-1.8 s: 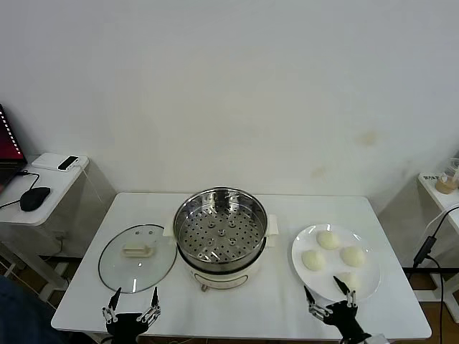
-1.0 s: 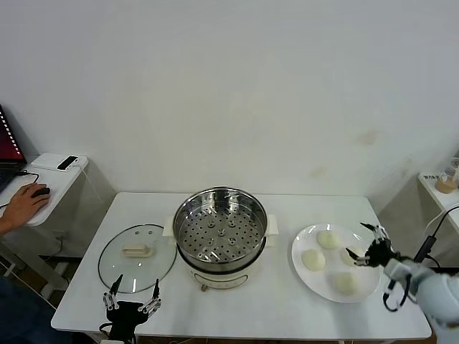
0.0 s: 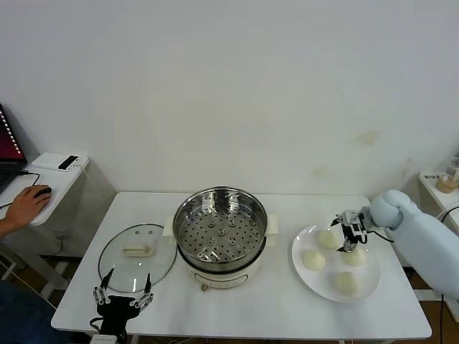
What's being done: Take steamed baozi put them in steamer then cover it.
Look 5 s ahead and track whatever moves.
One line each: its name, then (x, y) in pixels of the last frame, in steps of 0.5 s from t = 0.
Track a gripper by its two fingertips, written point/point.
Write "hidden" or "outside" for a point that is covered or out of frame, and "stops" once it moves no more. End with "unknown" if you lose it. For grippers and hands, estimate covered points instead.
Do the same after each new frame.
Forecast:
white baozi: (328, 239) (328, 239) (328, 236) (322, 218) (297, 181) (243, 182) (218, 198) (215, 205) stops
robot's left gripper: (112, 270)/(147, 274) (111, 269)/(146, 273) (111, 268)/(146, 272) (114, 266)/(148, 271) (113, 265)/(148, 270) (107, 265)/(142, 271) (102, 266)/(137, 271) (102, 265)/(137, 270) (103, 263)/(139, 268) (106, 258)/(142, 264) (106, 253)/(140, 261)
robot's right gripper: (333, 228)/(338, 252) (329, 229)/(333, 250) (330, 232)/(333, 248) (330, 215)/(334, 231) (294, 169)/(298, 187) (235, 172)/(244, 189) (212, 193)/(226, 205) (209, 201)/(225, 209) (209, 195)/(232, 206) (237, 175)/(254, 197) (305, 196)/(315, 222)

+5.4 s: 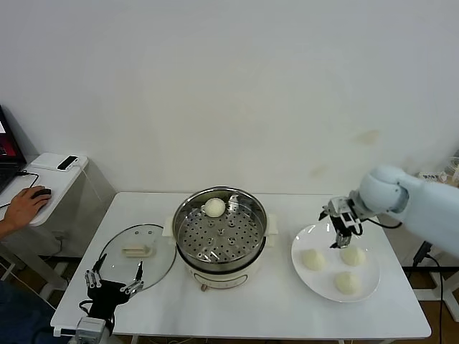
white baozi: (313, 259) (313, 259) (313, 259) (315, 257) (316, 238) (286, 198) (226, 204) (200, 222) (195, 229) stops
robot's left gripper: (105, 255)/(139, 262) (102, 258)/(136, 264) (100, 259)/(134, 264) (100, 258)/(135, 264) (102, 255)/(137, 261) (103, 254)/(137, 261) (98, 253)/(134, 259) (96, 253)/(131, 259) (97, 252)/(133, 258) (100, 250)/(135, 257) (106, 251)/(141, 259)
robot's right gripper: (323, 222)/(331, 248) (321, 244)/(328, 269) (314, 248)/(321, 273) (314, 252)/(319, 271) (320, 231)/(325, 249) (284, 187)/(288, 207) (223, 193)/(225, 212) (199, 215)/(200, 234) (198, 212)/(199, 237) (240, 192)/(247, 218) (312, 214)/(322, 241)

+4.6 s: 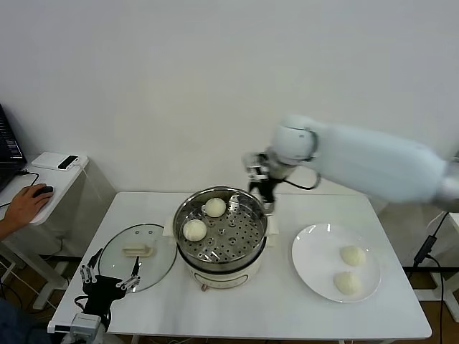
white baozi: (348, 282) (348, 282) (348, 282) (348, 282) (348, 282) (348, 275) (338, 259) (290, 225) (246, 205) (221, 232) (217, 247)
robot's left gripper: (101, 250)/(136, 257) (108, 253)/(142, 260) (109, 257)/(144, 264) (105, 257)/(139, 264) (104, 257)/(139, 264) (104, 257)/(139, 264) (103, 255)/(138, 262) (103, 255)/(138, 262) (96, 255)/(132, 262) (89, 256)/(126, 261) (88, 255)/(125, 261)
robot's right gripper: (256, 193)/(263, 219) (321, 221)/(331, 249) (345, 252)/(355, 281) (347, 265)/(356, 293) (348, 272)/(355, 296) (348, 275)/(354, 293) (345, 249)/(350, 267) (306, 198)/(311, 216) (240, 193)/(248, 211) (216, 227)/(229, 241) (211, 243)/(227, 254)

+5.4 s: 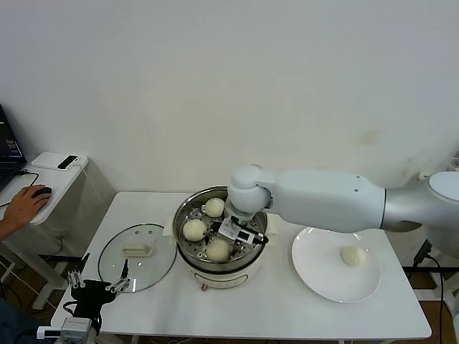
white baozi: (353, 256) (353, 256) (353, 256) (353, 256) (353, 256) (353, 256) (347, 243) (340, 230) (305, 218) (250, 205) (237, 211)
robot's left gripper: (88, 254)/(125, 260) (87, 251)/(124, 257) (93, 247)/(129, 254) (98, 247)/(133, 255) (95, 251)/(130, 258) (93, 252)/(129, 259) (93, 252)/(128, 259) (93, 250)/(129, 257) (91, 248)/(127, 256) (89, 249)/(125, 255) (86, 247)/(123, 253)
robot's right gripper: (209, 244)/(230, 256) (217, 220)/(242, 238) (279, 196)/(293, 222) (339, 220)/(347, 247) (359, 237)/(364, 263) (354, 244)/(359, 268) (355, 249)/(358, 267) (353, 237)/(356, 254) (304, 194)/(308, 213) (250, 190)/(252, 210) (236, 209)/(237, 227)

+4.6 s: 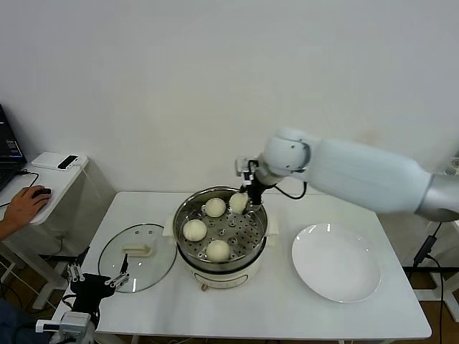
white baozi: (240, 203) (236, 212) (232, 222) stops
robot's left gripper: (88, 248)/(125, 255) (86, 247)/(123, 253) (85, 247)/(122, 253) (87, 246)/(124, 252) (88, 248)/(124, 254) (93, 244)/(124, 255) (116, 247)/(127, 266) (129, 241)/(131, 258) (135, 232)/(136, 250) (135, 227)/(136, 243) (134, 234)/(135, 240)
robot's right gripper: (244, 194)/(245, 213) (236, 211)/(236, 229) (235, 208)/(236, 233) (245, 197)/(243, 225) (248, 175)/(234, 202) (331, 192)/(303, 204) (383, 238)/(350, 243) (396, 259)/(361, 262) (403, 269)/(367, 271) stops

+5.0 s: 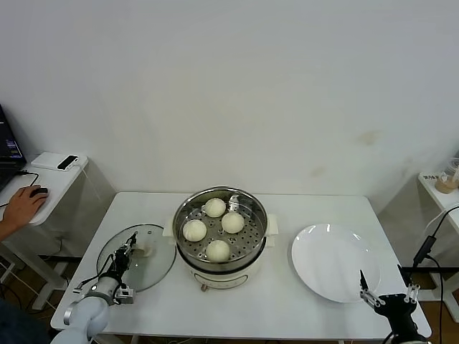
glass lid with cream handle: (136, 258) (128, 255) (109, 243) (112, 230) (135, 222) (171, 222) (197, 223) (214, 223) (219, 225) stops
robot's left gripper: (134, 234)/(135, 240) (128, 233)/(128, 234) (107, 222)/(108, 223) (96, 202)/(97, 204) (131, 190)/(132, 192) (172, 195)/(173, 197) (201, 194)/(201, 196) (214, 195)/(214, 197) (218, 197)/(218, 199) (218, 198)/(218, 201) (216, 194)/(217, 210)
robot's right gripper: (402, 268)/(365, 272) (397, 265)/(361, 269) (391, 261)/(355, 266) (385, 260)/(350, 266) (374, 263)/(340, 270) (361, 264)/(329, 273) (356, 268)/(325, 277) (354, 271)/(324, 280) stops

